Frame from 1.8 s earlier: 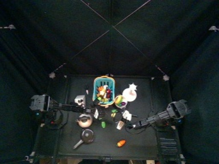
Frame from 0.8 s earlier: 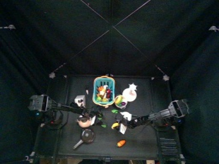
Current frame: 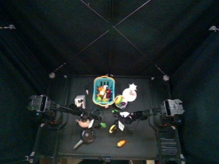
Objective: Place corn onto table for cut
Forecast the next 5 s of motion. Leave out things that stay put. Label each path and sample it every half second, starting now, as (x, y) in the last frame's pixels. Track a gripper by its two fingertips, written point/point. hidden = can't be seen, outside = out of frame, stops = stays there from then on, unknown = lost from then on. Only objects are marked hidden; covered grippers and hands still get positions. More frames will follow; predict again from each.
yellow toy corn: (113, 129) (112, 126) (112, 123) (117, 127) (119, 128) (120, 129) (120, 130) (120, 130) (119, 130) (119, 130) (118, 132)
right gripper: (113, 127)/(114, 131) (112, 124)/(113, 129) (111, 122)/(113, 126) (113, 115)/(112, 122) (118, 120)/(117, 126) (124, 124)/(122, 131) (126, 127)/(124, 133) (124, 125)/(121, 131) (123, 125)/(120, 131) (123, 126)/(121, 132) (123, 127)/(120, 133)

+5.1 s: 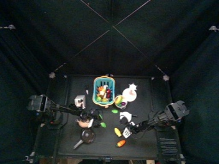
yellow toy corn: (118, 132) (113, 136) (111, 138) stops
left gripper: (100, 120)/(98, 127) (100, 120)/(98, 127) (100, 122)/(97, 129) (102, 130)/(99, 137) (103, 132)/(101, 139) (104, 131)/(102, 137) (104, 132)/(102, 138) (105, 133)/(102, 138) (106, 132)/(103, 137) (107, 132)/(104, 136) (107, 131)/(105, 136)
right gripper: (123, 128)/(120, 134) (122, 131)/(119, 137) (119, 133)/(117, 138) (118, 133)/(116, 139) (118, 134)/(116, 139) (118, 134)/(116, 139) (118, 133)/(116, 139) (117, 133)/(116, 139) (116, 134)/(115, 139) stops

